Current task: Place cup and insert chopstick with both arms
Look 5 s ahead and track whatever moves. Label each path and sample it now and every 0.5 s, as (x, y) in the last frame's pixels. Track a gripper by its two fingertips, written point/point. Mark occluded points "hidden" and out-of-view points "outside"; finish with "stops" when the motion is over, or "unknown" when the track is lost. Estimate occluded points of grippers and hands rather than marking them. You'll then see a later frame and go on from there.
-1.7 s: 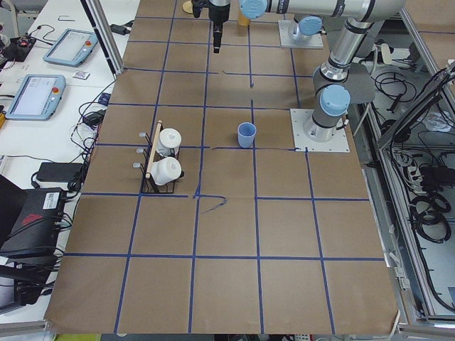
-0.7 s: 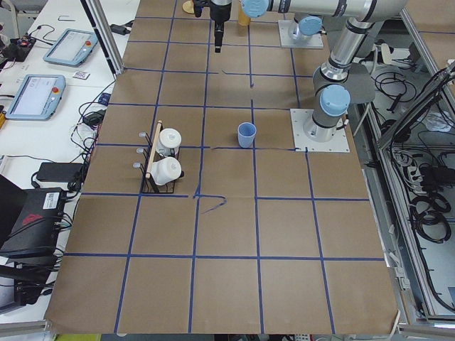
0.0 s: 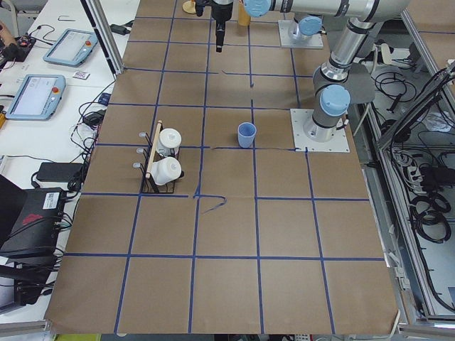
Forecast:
robot's left gripper: (219, 53)/(219, 40) (219, 54)/(219, 40) (220, 54)/(220, 40) (220, 56)/(220, 42) (220, 57)/(221, 44) (224, 66)/(225, 53) (231, 100)/(234, 86) (240, 125)/(241, 112) (246, 130)/(247, 117) (249, 130)/(249, 120) (246, 126)/(246, 126)

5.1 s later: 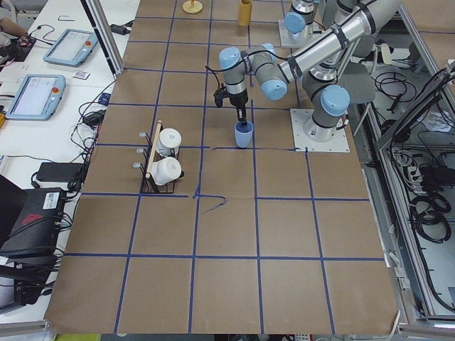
light blue cup: (244, 134) (232, 110) (221, 86) (211, 72) (206, 68) (205, 66) stops
robot's left gripper: (245, 126)/(245, 125) (233, 108)/(233, 107) (219, 80)/(219, 79) (208, 66)/(208, 66) (203, 56)/(202, 56) (203, 56)/(203, 56) (204, 57)/(200, 52) (199, 50)/(192, 37) (202, 49)/(202, 35) (216, 52)/(217, 38) (221, 59)/(222, 45)

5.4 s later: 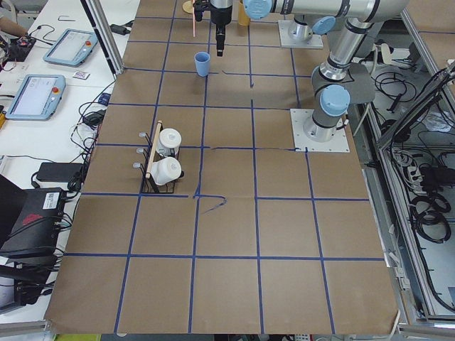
pink chopstick: (194, 15) (195, 15) (195, 16) (195, 18) (198, 26) (205, 43) (207, 52) stops

